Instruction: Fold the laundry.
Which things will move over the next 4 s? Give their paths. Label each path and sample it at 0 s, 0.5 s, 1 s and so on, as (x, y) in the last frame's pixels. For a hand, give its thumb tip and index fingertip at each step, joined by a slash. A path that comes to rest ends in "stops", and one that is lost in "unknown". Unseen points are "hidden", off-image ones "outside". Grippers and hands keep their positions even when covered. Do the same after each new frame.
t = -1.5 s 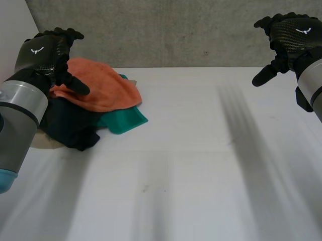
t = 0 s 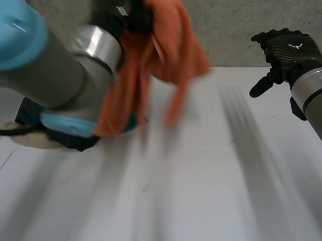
orange towel: (152, 63) (199, 137) (209, 152) (209, 152) (209, 152) (209, 152) (209, 152) (202, 145) (212, 146)
teal cloth: (114, 107) (114, 107) (106, 97) (97, 95) (89, 96) (86, 97) stops
black garment: (62, 111) (61, 107) (60, 98) (55, 95) (49, 94) (46, 93) stops
beige garment: (71, 117) (71, 117) (69, 114) (64, 110) (60, 106) stops
left robot hand: (150, 28)/(156, 8) (137, 93)/(142, 51) (107, 112)/(113, 86) (108, 135)/(117, 107) (118, 162)/(131, 125) (124, 170)/(137, 130) (127, 169)/(139, 130) (138, 165)/(147, 126) (154, 166)/(161, 141)
right robot hand: (252, 95)/(252, 39) (251, 119)/(242, 70) (240, 142)/(226, 97) (250, 169)/(230, 125) (265, 197)/(238, 153) (270, 178)/(248, 142) (256, 187)/(243, 157) (258, 151)/(250, 135) (279, 87)/(270, 74)

